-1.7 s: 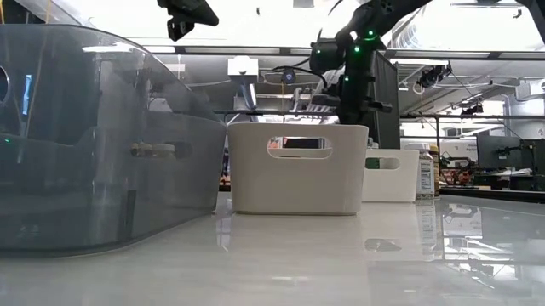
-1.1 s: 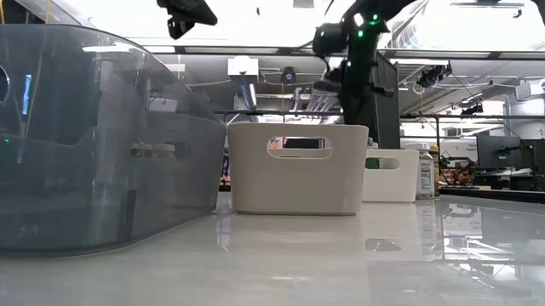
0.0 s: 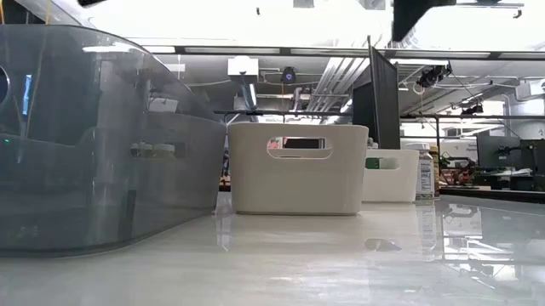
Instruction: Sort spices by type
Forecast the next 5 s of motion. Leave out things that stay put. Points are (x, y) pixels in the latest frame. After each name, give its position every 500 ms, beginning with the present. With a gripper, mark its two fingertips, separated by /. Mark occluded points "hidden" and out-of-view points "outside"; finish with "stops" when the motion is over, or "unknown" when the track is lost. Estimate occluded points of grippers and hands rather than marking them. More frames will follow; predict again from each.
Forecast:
robot's left gripper: outside outside outside outside outside outside outside outside outside outside (146, 72)/(125, 61)
robot's right gripper: (398, 43)/(398, 43) (425, 20)/(425, 20) (422, 18)/(422, 18) (417, 22)/(417, 22) (417, 22)/(417, 22) (417, 22)/(417, 22) (416, 22)/(416, 22) (416, 22)/(416, 22) (416, 22)/(416, 22) (414, 24)/(414, 24) (410, 29)/(410, 29)

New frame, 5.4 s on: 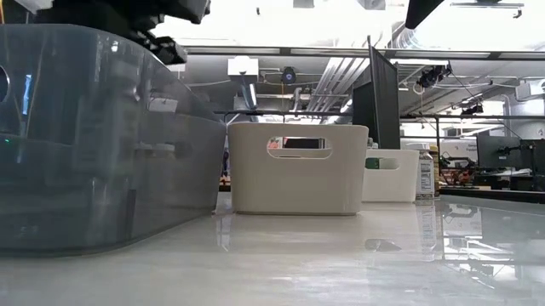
spice jar with nutrition label: (103, 136) (107, 159) stops
robot's left gripper: (128, 106)/(102, 99) (130, 111)/(98, 103) (130, 93)/(98, 80) (142, 11)/outside outside outside outside outside outside outside outside
robot's right gripper: (409, 30)/(409, 30) (409, 30)/(409, 30) (409, 30)/(409, 30) (428, 24)/(428, 24) outside outside outside outside outside outside (354, 71)/(354, 71)

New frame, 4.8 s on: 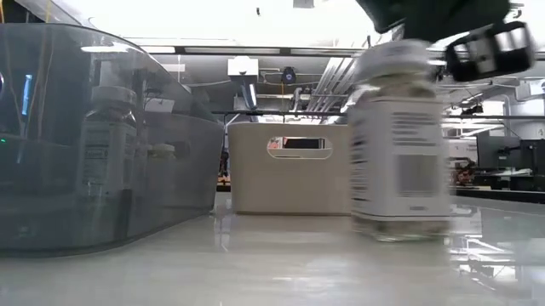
spice jar with barcode label: (399, 143) (322, 144) (322, 144) (322, 144) (322, 144) (321, 144) (318, 144) (315, 143) (275, 115) (214, 71) (152, 26)
robot's left gripper: outside outside outside (309, 12)/outside (332, 51)/outside (338, 79)/(343, 38) (330, 102)/(333, 67) (332, 101)/(335, 67) (329, 124)/(334, 98) outside outside
robot's right gripper: (406, 78)/(406, 78) outside outside outside outside outside stops

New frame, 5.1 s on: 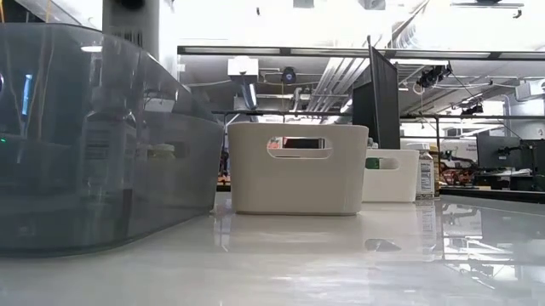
spice jar with barcode label: (140, 17) (175, 121) (174, 131) (173, 142) (173, 153) stops
robot's left gripper: (166, 22)/outside (191, 95)/(174, 88) (196, 121)/(173, 115) (201, 89)/(175, 75) (177, 67)/(182, 61) (152, 124)/(172, 121) (159, 139)/(178, 137) (158, 132)/(178, 132) (166, 133)/(172, 133) (157, 138)/(157, 138) (163, 135)/(163, 135)
robot's right gripper: outside outside outside outside (425, 4)/(425, 4) (407, 22)/(407, 22) (407, 22)/(407, 22) stops

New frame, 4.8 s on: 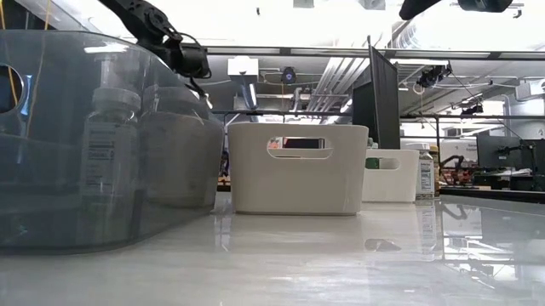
robot's left gripper: (164, 139)/(164, 139) (147, 127)/(147, 127) (159, 81)/(159, 81) (161, 102)/(155, 104) (178, 102)/(167, 99) (172, 126)/(159, 123) (170, 140)/(153, 138) (166, 154)/(148, 154) (165, 158)/(152, 159) (154, 156)/(146, 156) (198, 81)/(198, 80)
robot's right gripper: (403, 20)/(403, 20) (402, 20)/(402, 20) (398, 20)/(398, 20) (404, 13)/(404, 13) (417, 10)/(417, 10) (405, 10)/(405, 10) (402, 12)/(402, 12) (401, 11)/(401, 11) (398, 12)/(398, 12) (398, 12)/(398, 12) (418, 49)/(418, 49)

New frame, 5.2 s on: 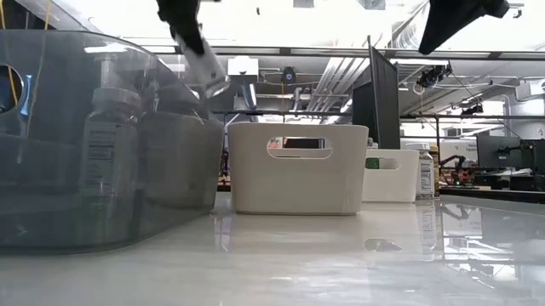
spice jar with nutrition label: (110, 165) (110, 165) (110, 165) (114, 164) (119, 163) stops
spice jar with barcode label: (173, 153) (173, 153) (173, 153) (176, 153) (180, 154) stops
bagel seasoning jar: (200, 61) (145, 77) (90, 94) (78, 128) (87, 155) stops
robot's left gripper: (202, 53)/(201, 46) outside (116, 32)/(73, 9) (102, 126)/(70, 124) (106, 125)/(63, 120) (108, 64)/(62, 45) outside (20, 83)/(19, 83) (27, 139)/(27, 139) (41, 165)/(41, 165) (79, 158)/(79, 158)
robot's right gripper: (421, 56)/(421, 56) (368, 40)/(368, 40) (353, 8)/(353, 8) (354, 8)/(354, 8) (357, 6)/(357, 6) outside outside (221, 48)/(221, 48) (205, 110)/(205, 110) (206, 119)/(206, 119) (208, 120)/(208, 120)

